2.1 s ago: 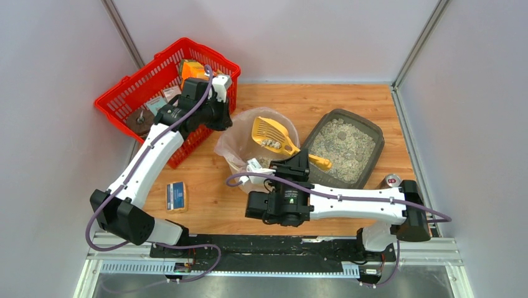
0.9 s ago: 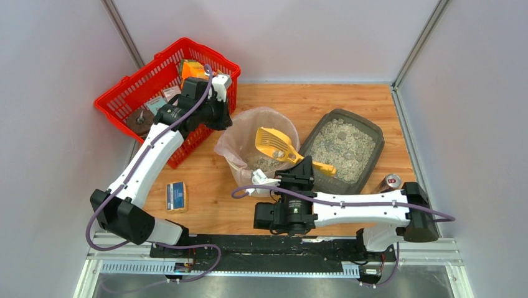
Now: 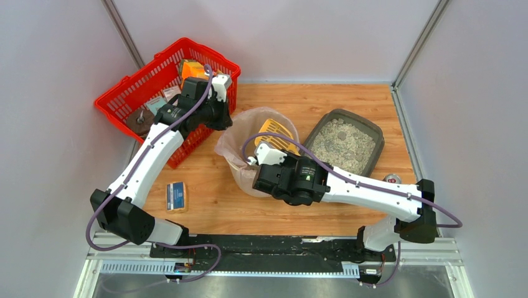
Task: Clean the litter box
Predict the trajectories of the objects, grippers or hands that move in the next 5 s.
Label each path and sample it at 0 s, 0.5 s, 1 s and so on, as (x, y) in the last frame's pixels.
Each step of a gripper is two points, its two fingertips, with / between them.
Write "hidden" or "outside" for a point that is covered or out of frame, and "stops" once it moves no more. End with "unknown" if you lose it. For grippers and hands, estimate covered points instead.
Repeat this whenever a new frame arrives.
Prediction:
grey litter clump: hidden hidden hidden hidden hidden hidden (268, 150) (267, 151) (271, 147) (278, 145) hidden
robot's left gripper: (232, 123)/(232, 123) (222, 114)/(236, 119) (244, 117)/(254, 124) (254, 122)/(261, 127) (262, 126)/(262, 126) (264, 127)/(264, 127) (263, 126)/(263, 126) (263, 127)/(263, 127) (263, 125)/(263, 125) (252, 117)/(258, 124) (228, 105)/(241, 111)
robot's right gripper: (303, 162)/(305, 159) (307, 160)/(310, 156) (303, 154)/(305, 151) (298, 156)/(301, 153) (298, 158)/(300, 154) (296, 163)/(303, 153) (298, 163)/(310, 150) (296, 169)/(301, 163) (296, 169)/(297, 168) (303, 163)/(304, 161) (304, 162)/(305, 160)

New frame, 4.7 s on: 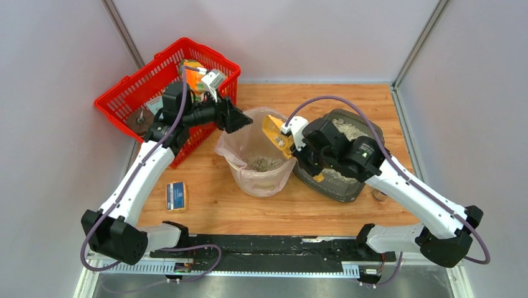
yellow litter scoop: (285, 142) (286, 145) (291, 139) (322, 125) (333, 134) (335, 144) (338, 147) (333, 147) (338, 145) (337, 145) (332, 146)
robot's left gripper: (242, 112)/(252, 119) (222, 107)/(237, 111) (220, 108)/(235, 112) (219, 110)/(234, 114) stops
robot's right gripper: (301, 164)/(303, 163) (303, 162)/(305, 160) (304, 159)/(305, 158) (326, 152)/(328, 151) (322, 160)/(322, 161) (326, 150)/(325, 151) (328, 150)/(328, 152) (324, 148)/(324, 150) (328, 146)/(328, 147) (336, 143)/(335, 145) (324, 142)/(324, 144)

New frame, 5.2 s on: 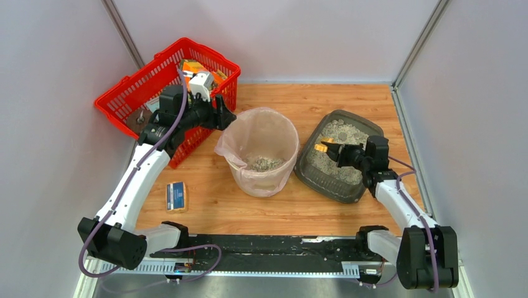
yellow litter scoop: (329, 146) (327, 143) (325, 140) (326, 140) (329, 141) (334, 143) (339, 150) (341, 156) (341, 153) (344, 152) (347, 152)
grey litter clump: (338, 122) (338, 122) (338, 122) (338, 122) (338, 124) (337, 126) (339, 135) (339, 143) (337, 142) (340, 141) (341, 143)
robot's right gripper: (322, 142)/(321, 144) (319, 141)/(318, 142) (317, 137)/(317, 138) (316, 136)/(316, 138) (319, 135)/(319, 137) (322, 141)/(322, 143) (325, 157)/(324, 158) (324, 164)/(324, 165) (324, 165)/(324, 166) (326, 166)/(326, 167) (329, 166)/(328, 167)

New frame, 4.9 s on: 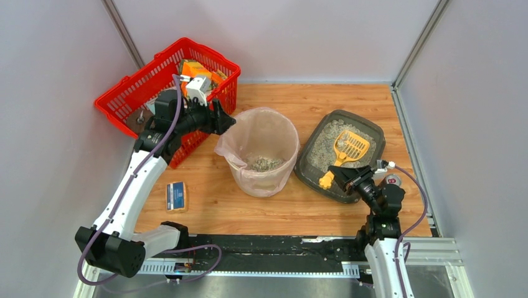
yellow litter scoop: (347, 152) (349, 153) (351, 154) (350, 152) (350, 144) (343, 136) (337, 127) (317, 126) (293, 127) (285, 137) (281, 141)
grey litter clump: (342, 143) (342, 145) (344, 147) (344, 145) (342, 138) (336, 129) (328, 121) (309, 120) (285, 123) (278, 134) hidden
robot's left gripper: (221, 116)/(234, 120) (221, 116)/(235, 120) (221, 117)/(235, 120) (222, 117)/(235, 120) (223, 123)/(235, 125) (232, 128)/(235, 129) (236, 127)/(238, 127) stops
robot's right gripper: (329, 167)/(328, 167) (331, 167)/(330, 167) (332, 167)/(332, 168) (332, 167)/(332, 168) (333, 159)/(333, 160) (335, 151)/(335, 152) (329, 143)/(329, 144) (306, 139)/(307, 140) (292, 155)/(293, 155) (292, 165)/(294, 164) (296, 164)/(297, 162)

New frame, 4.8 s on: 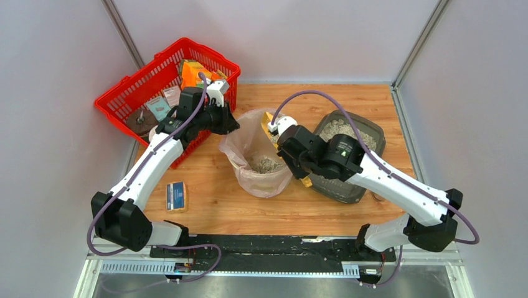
yellow litter scoop: (281, 142) (279, 139) (281, 134) (299, 123) (332, 121) (333, 144) (334, 149) (333, 149) (333, 145) stops
robot's right gripper: (293, 166)/(295, 165) (298, 160)/(299, 158) (301, 154)/(302, 153) (308, 153)/(310, 152) (323, 150)/(325, 150) (320, 156)/(320, 158) (324, 154)/(323, 155) (325, 146)/(324, 148) (326, 141)/(326, 142) stops

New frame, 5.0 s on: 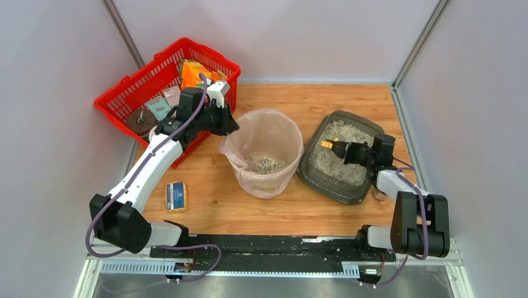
yellow litter scoop: (333, 144) (333, 138) (333, 137) (332, 137) (335, 135) (339, 133) (343, 138) (345, 147) (348, 151) stops
robot's right gripper: (328, 140)/(327, 142) (329, 133)/(328, 135) (327, 133)/(327, 135) (327, 134)/(327, 135) (327, 133)/(327, 135) (329, 130)/(329, 132) (331, 139)/(331, 141) (333, 154)/(332, 156) (331, 162)/(330, 163) (329, 164)/(329, 165) (328, 169)/(328, 170)

